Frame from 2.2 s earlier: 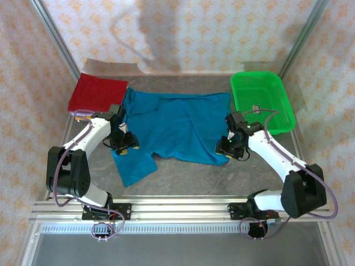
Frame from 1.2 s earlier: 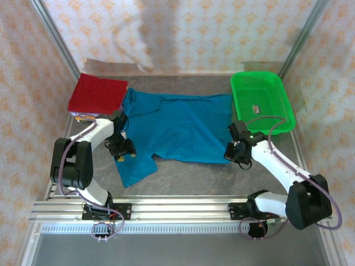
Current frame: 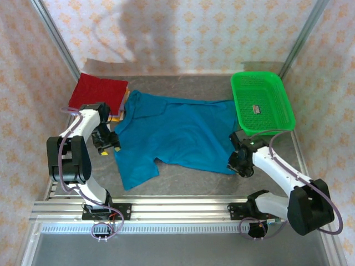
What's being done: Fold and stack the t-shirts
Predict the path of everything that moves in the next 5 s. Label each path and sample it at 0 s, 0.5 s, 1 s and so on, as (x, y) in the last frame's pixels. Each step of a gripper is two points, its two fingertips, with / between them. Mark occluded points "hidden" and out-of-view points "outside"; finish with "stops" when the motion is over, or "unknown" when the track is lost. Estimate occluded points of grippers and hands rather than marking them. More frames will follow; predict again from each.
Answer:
teal t-shirt: (173, 136) (173, 136) (173, 136) (169, 141) (165, 145) stops
robot's left gripper: (108, 154)/(117, 151) (115, 152)/(122, 149) (135, 149)/(141, 147) (127, 155)/(134, 153) (122, 159)/(128, 157) stops
robot's right gripper: (232, 169)/(238, 172) (229, 168)/(235, 172) (213, 157)/(219, 160) (206, 166)/(213, 168) (224, 138)/(230, 140) (225, 129)/(230, 131) (225, 126)/(230, 127) (226, 125)/(229, 126) (228, 125)/(228, 125) (235, 120)/(235, 120) (235, 118)/(237, 118)

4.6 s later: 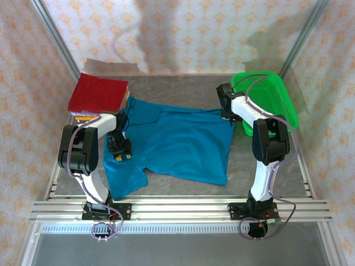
teal t-shirt: (166, 145) (166, 146) (166, 146) (166, 146) (169, 146) (172, 145) stops
robot's left gripper: (121, 160)/(127, 158) (121, 160)/(127, 158) (120, 151)/(127, 149) (120, 153)/(127, 151) (119, 153)/(127, 151) (118, 157)/(126, 155) (117, 163)/(125, 161) (115, 166)/(123, 164) (110, 167)/(118, 165) (113, 167)/(119, 164) (114, 170)/(119, 168)
robot's right gripper: (235, 118)/(235, 118) (233, 118)/(237, 118) (225, 130)/(231, 132) (217, 164)/(223, 168) (228, 159)/(234, 164) (237, 158)/(243, 164) (237, 176)/(242, 181) (236, 172)/(239, 176) (241, 169)/(241, 169) (242, 167)/(242, 167) (243, 167)/(243, 167)

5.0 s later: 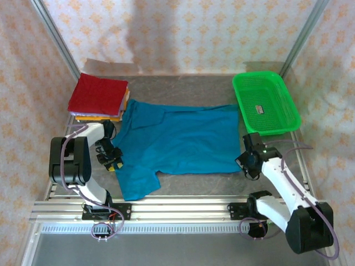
teal t-shirt: (173, 144) (174, 141) (175, 138) (175, 135) stops
robot's left gripper: (114, 170)/(119, 168) (120, 169)/(120, 169) (122, 145)/(122, 145) (121, 138)/(122, 138) (122, 139)/(123, 138) (114, 148)/(121, 145) (117, 159)/(124, 156) (123, 142)/(130, 139) (129, 132)/(135, 129) (133, 130)/(136, 129) (134, 128)/(136, 127)
robot's right gripper: (243, 167)/(243, 167) (245, 169)/(245, 169) (244, 152)/(244, 152) (245, 145)/(245, 145) (242, 142)/(245, 144) (220, 137)/(227, 141) (178, 145)/(184, 148) (164, 136)/(170, 138) (171, 134)/(177, 137) (176, 134)/(182, 137) (178, 135)/(184, 138)

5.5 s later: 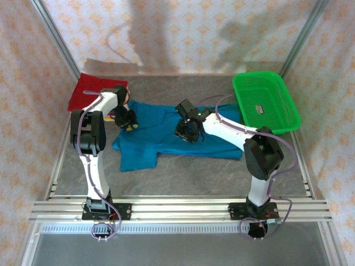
teal t-shirt: (176, 133) (176, 133) (176, 133) (176, 131) (175, 129) (175, 128) (175, 128) (175, 128) (175, 128) (176, 126) (177, 124)
robot's left gripper: (132, 129)/(136, 127) (134, 130)/(135, 130) (137, 114)/(137, 114) (148, 93)/(149, 93) (143, 74)/(147, 69) (123, 124)/(130, 120) (118, 160)/(125, 158) (120, 171)/(125, 170) (123, 170)/(125, 169) (128, 142)/(128, 142) (134, 121)/(134, 121)
robot's right gripper: (178, 135)/(184, 138) (179, 135)/(185, 138) (179, 136)/(185, 139) (181, 136)/(187, 139) (182, 140)/(188, 143) (157, 157)/(164, 158) (151, 163)/(157, 164) (153, 165)/(157, 166) (154, 165)/(155, 166) (155, 159)/(155, 159) (159, 136)/(159, 136)

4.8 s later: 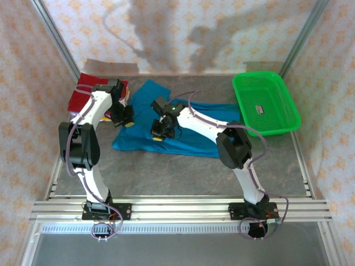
robot's left gripper: (132, 125)/(132, 125) (135, 117)/(135, 117) (136, 114)/(137, 114) (137, 110)/(139, 108) (136, 112)/(142, 109) (147, 118)/(153, 115) (152, 99)/(158, 96) (139, 117)/(146, 114) (129, 133)/(137, 131) (123, 137)/(131, 135) (116, 150)/(125, 148)
robot's right gripper: (156, 139)/(156, 139) (160, 134)/(160, 134) (162, 129)/(162, 129) (165, 119)/(167, 120) (176, 119)/(181, 121) (182, 122)/(188, 125) (191, 124)/(197, 127) (201, 140)/(208, 143) (205, 146)/(212, 149) (207, 151)/(213, 154) (211, 162)/(218, 165)

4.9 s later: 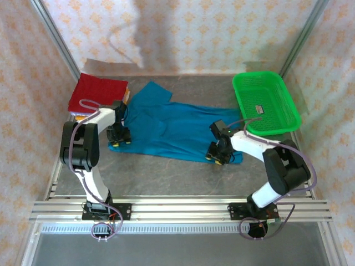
teal t-shirt: (175, 129) (172, 134) (170, 137) stops
robot's left gripper: (118, 145)/(126, 144) (114, 159)/(123, 157) (134, 136)/(144, 135) (156, 131)/(165, 132) (158, 135)/(159, 135) (155, 132)/(160, 134) (155, 134)/(159, 135) (157, 137)/(159, 137) (153, 129)/(153, 129) (147, 125)/(147, 125) (144, 128)/(144, 128)
robot's right gripper: (210, 159)/(217, 162) (220, 162)/(227, 167) (230, 158)/(237, 163) (231, 157)/(237, 161) (231, 154)/(238, 158) (231, 153)/(237, 157) (231, 153)/(238, 157) (231, 153)/(238, 157) (231, 153)/(238, 157) (229, 153)/(236, 158) (227, 152)/(235, 157)

